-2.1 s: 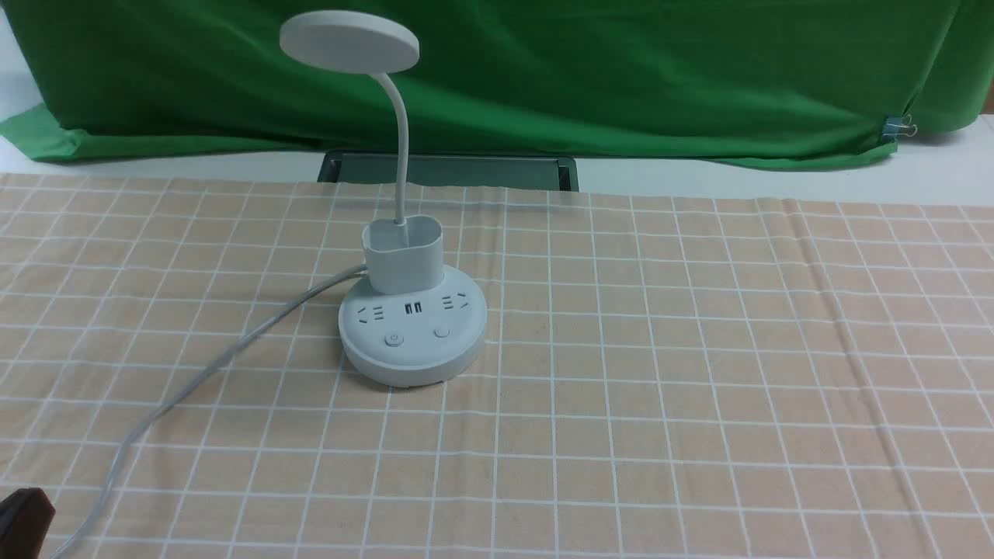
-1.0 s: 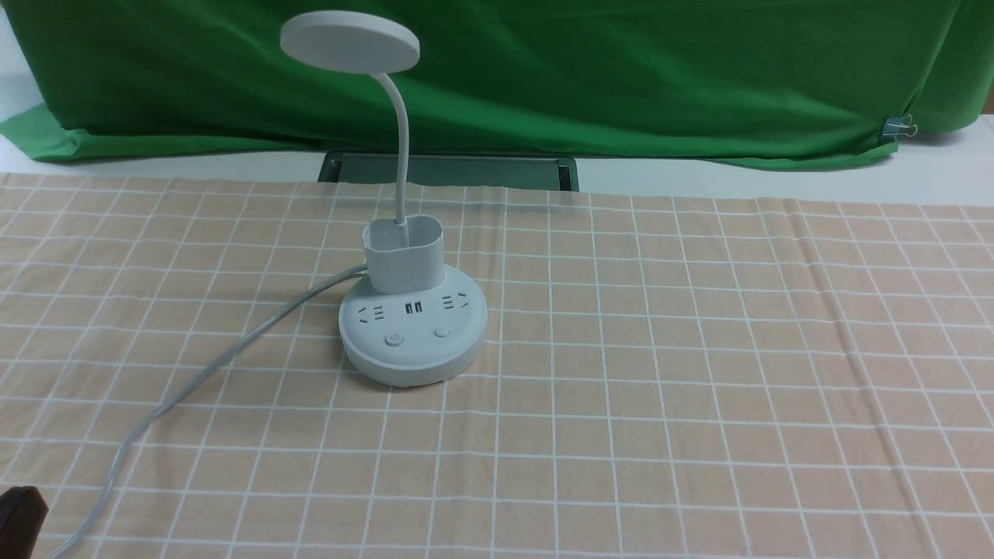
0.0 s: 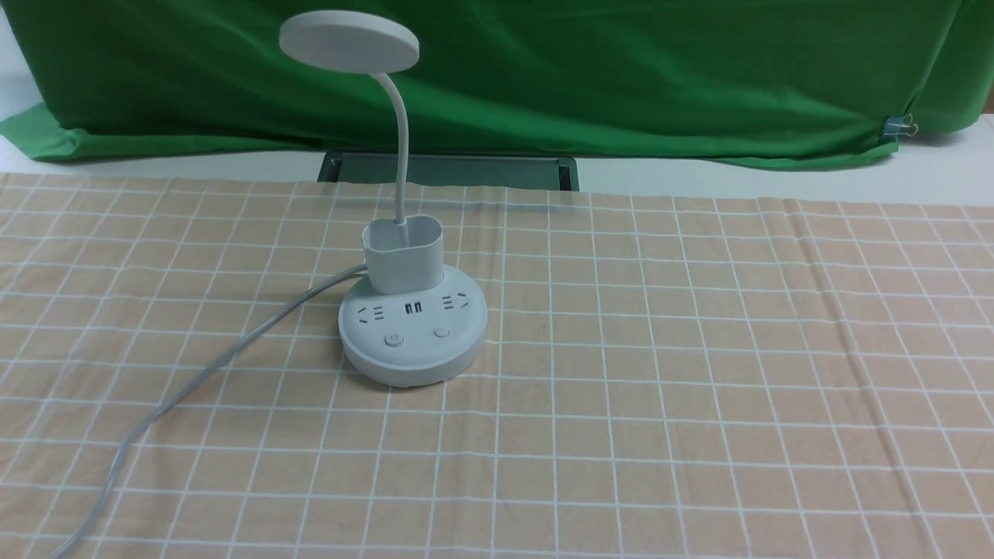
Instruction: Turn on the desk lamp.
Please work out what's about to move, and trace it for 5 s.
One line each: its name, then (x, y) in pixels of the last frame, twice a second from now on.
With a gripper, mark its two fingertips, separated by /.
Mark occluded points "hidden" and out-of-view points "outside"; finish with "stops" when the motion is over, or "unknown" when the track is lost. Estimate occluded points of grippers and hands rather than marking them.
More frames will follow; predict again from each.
robot's left gripper: outside (85, 300)/(86, 300) (270, 403)/(270, 403) (390, 409)/(391, 409) (426, 391)/(426, 391) (437, 339)/(437, 339) (439, 336)/(439, 336) (440, 351)/(440, 351) (445, 330)/(445, 330) (537, 363)/(537, 363) (449, 292)/(449, 292)

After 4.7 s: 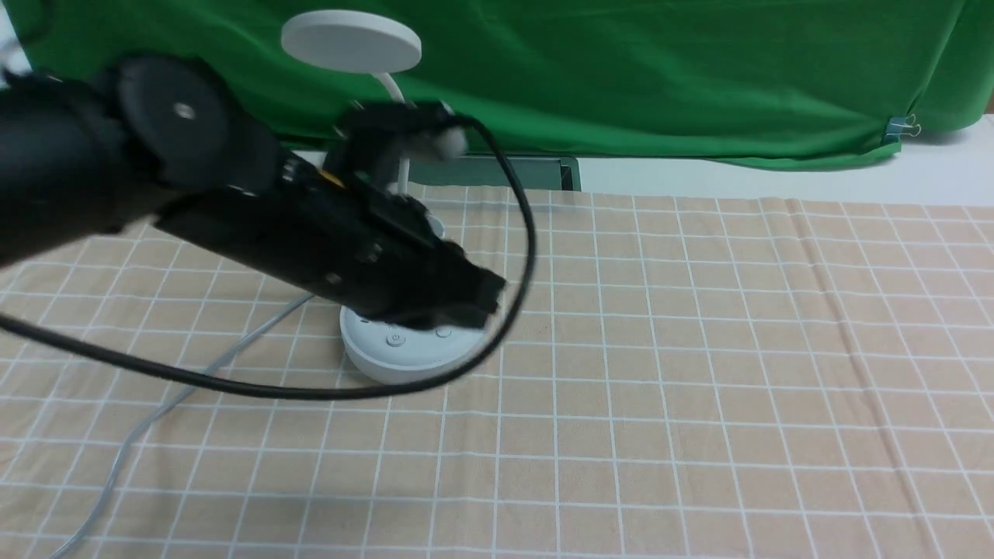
robot's left gripper: (493, 309)/(493, 309) (424, 361)/(424, 361) (390, 421)/(391, 421) (440, 367)/(440, 367) (477, 341)/(477, 341) (471, 338)/(472, 338) (457, 304)/(457, 304) (458, 308)/(459, 308) (456, 320)/(456, 320) stops

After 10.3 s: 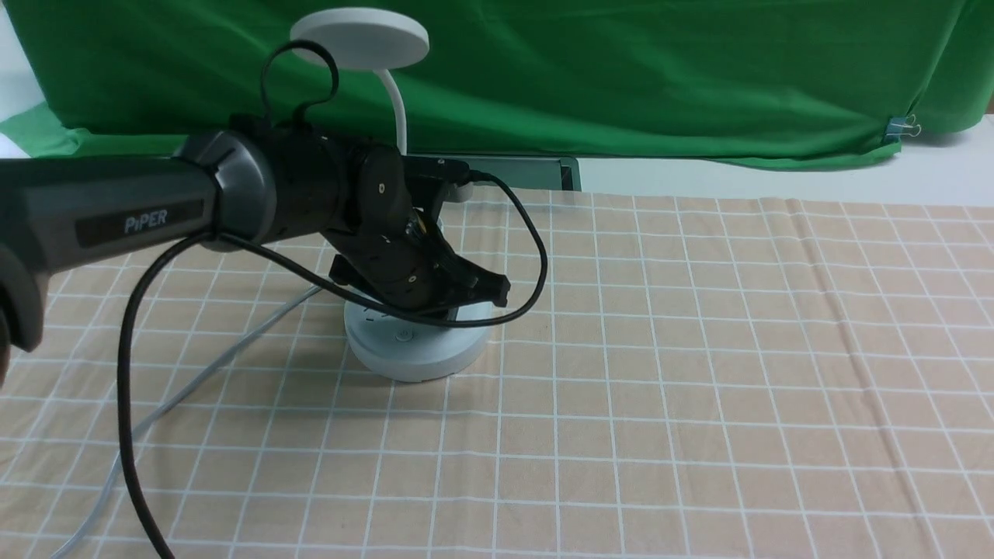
robot's left gripper: (452, 317)/(452, 317) (450, 312)/(450, 312) (450, 302)/(450, 302) (462, 313)/(462, 313) (462, 325)/(462, 325) (452, 308)/(452, 308) (430, 466)/(430, 466) (252, 407)/(252, 407) (208, 424)/(208, 424) (99, 393)/(99, 393) (51, 484)/(51, 484)

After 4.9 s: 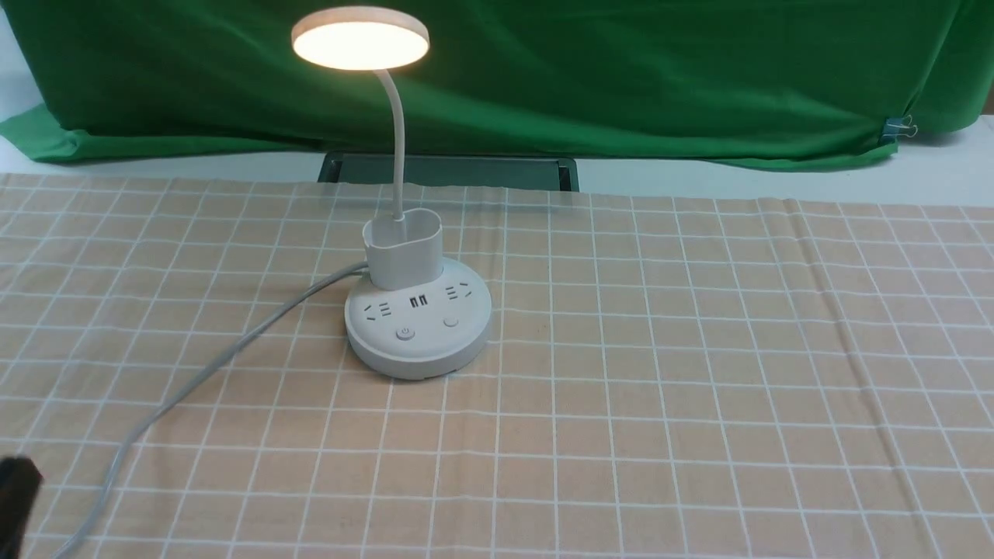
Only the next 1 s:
robot's left gripper: (40, 462)/(40, 462) (52, 491)/(52, 491) (52, 491)/(52, 491)

